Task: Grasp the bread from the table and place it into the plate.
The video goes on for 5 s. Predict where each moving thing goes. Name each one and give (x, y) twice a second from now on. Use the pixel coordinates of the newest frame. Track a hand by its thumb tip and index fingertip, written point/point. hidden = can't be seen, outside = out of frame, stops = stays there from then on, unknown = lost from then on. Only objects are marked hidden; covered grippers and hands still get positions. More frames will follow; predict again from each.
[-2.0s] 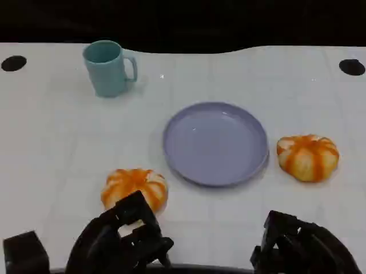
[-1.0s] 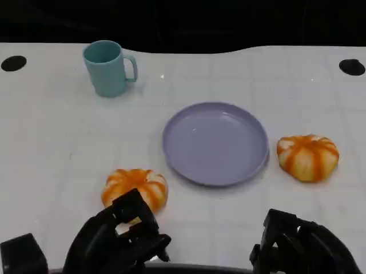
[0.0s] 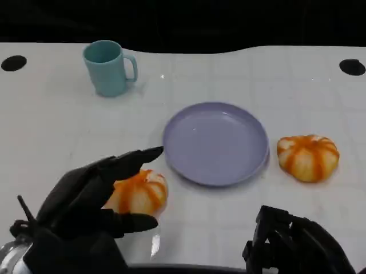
orange striped bread roll: (134, 195) (134, 195) (134, 195) (134, 195) (136, 195) (136, 193) (131, 191) (122, 186) (123, 176) (146, 146) (185, 140)
left robot hand: (156, 223)/(162, 149) (150, 218)/(163, 140) (149, 215)/(162, 148) (149, 217)/(157, 162) (148, 213)/(154, 169) (151, 209)/(155, 173) (149, 204)/(151, 174) (142, 200)/(144, 172) (143, 192)/(137, 168) (163, 144)/(162, 137) (204, 132)/(208, 129)

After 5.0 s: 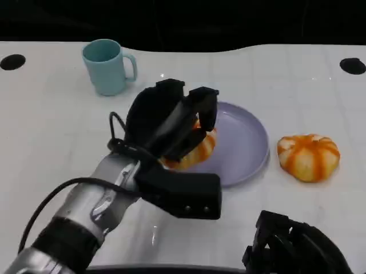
orange striped bread roll: (185, 140) (170, 185) (167, 185) (168, 185) (168, 184) (168, 184) (168, 184) (167, 184) (165, 184) (161, 179) (170, 160)
left robot hand: (204, 132)/(208, 129) (212, 143)/(220, 138) (213, 148)/(238, 94) (192, 172)/(215, 110) (172, 197)/(192, 126) (160, 228)/(184, 155) (163, 234)/(181, 163) (167, 222)/(182, 171) (170, 212)/(181, 178) (169, 205)/(175, 176) (178, 188)/(183, 157)

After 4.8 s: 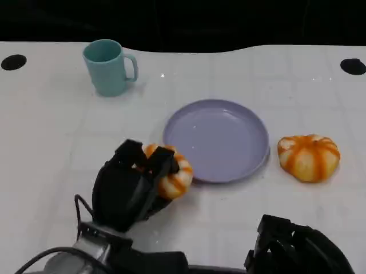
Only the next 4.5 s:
orange striped bread roll: (162, 172) (181, 140) (196, 126) (207, 142) (211, 154) stops
left robot hand: (171, 200)/(176, 171) (187, 170)/(193, 137) (202, 152)/(209, 119) (207, 155)/(223, 114) (203, 160)/(227, 100) (206, 164)/(216, 103) (195, 190)/(189, 158) (182, 218)/(172, 210) (175, 232)/(165, 227) (171, 234)/(161, 230)

